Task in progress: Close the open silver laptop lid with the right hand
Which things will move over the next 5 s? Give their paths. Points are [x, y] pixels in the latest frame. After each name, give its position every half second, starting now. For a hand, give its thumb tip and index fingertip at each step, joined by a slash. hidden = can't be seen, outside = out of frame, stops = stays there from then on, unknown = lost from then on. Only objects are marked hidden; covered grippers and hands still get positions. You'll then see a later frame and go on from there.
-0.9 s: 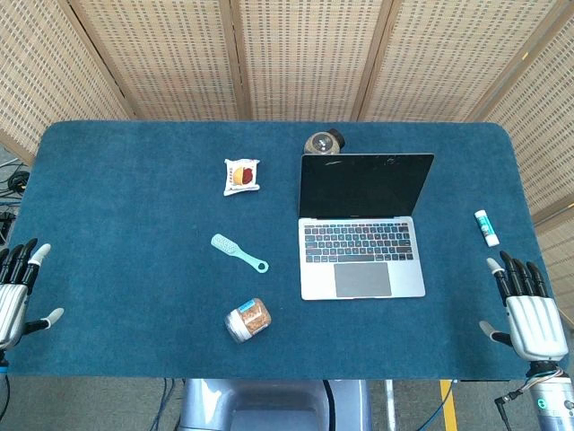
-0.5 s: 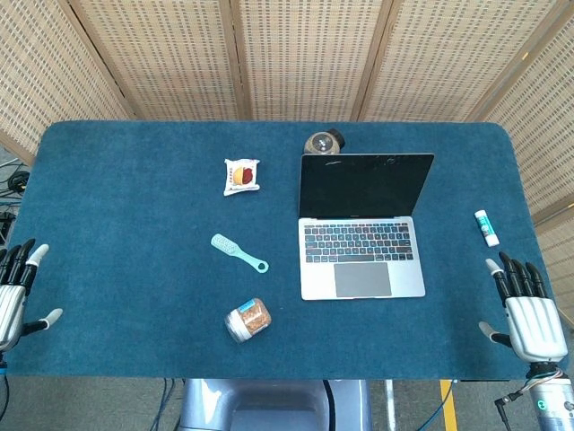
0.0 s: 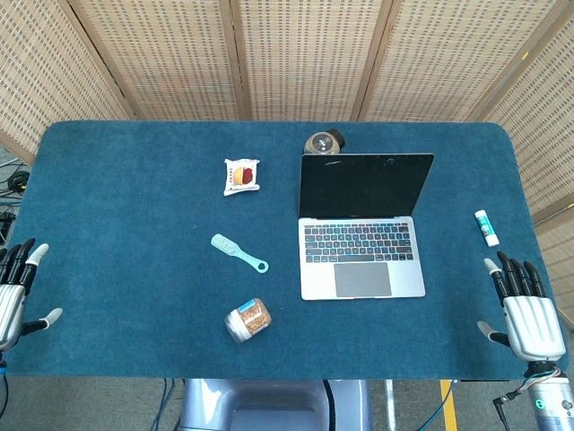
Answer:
left robot hand: [61, 310]/[47, 245] [61, 311]/[47, 246] [62, 310]/[48, 245] [63, 309]/[50, 244] [67, 307]/[55, 243] [68, 306]/[58, 242] [67, 304]/[56, 240] [70, 304]/[60, 240] [72, 304]/[64, 241] stops
right robot hand: [479, 322]/[485, 260] [477, 322]/[484, 259] [463, 298]/[467, 235] [437, 255]/[431, 202] [414, 209]/[400, 174] [406, 187]/[392, 157] [396, 173]/[382, 147] [386, 168]/[372, 143] [380, 168]/[367, 146] [379, 169]/[368, 150] [387, 171]/[376, 153]

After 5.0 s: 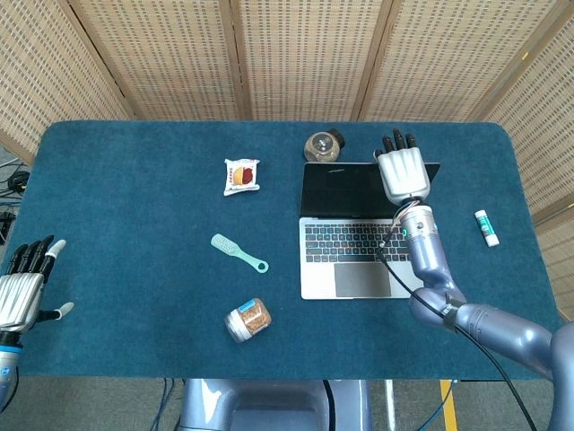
silver laptop: [364, 230] [365, 233] [366, 238] [366, 244] [365, 253] [365, 256] stops
left robot hand: [73, 304]/[65, 241] [75, 305]/[68, 242] [77, 306]/[71, 243] [79, 307]/[74, 244] [80, 307]/[75, 244] [80, 308]/[74, 244] [79, 308]/[74, 245] [80, 309]/[75, 246] [80, 310]/[75, 246] [79, 309]/[73, 245] [77, 308]/[69, 244]
right robot hand: [387, 171]/[376, 153] [394, 181]/[383, 164] [391, 192]/[380, 175] [393, 202]/[382, 185] [399, 217]/[389, 200] [407, 237]/[397, 218] [410, 259]/[403, 237] [416, 276]/[411, 252] [416, 285]/[412, 261] [416, 284]/[410, 258] [433, 261]/[423, 220]

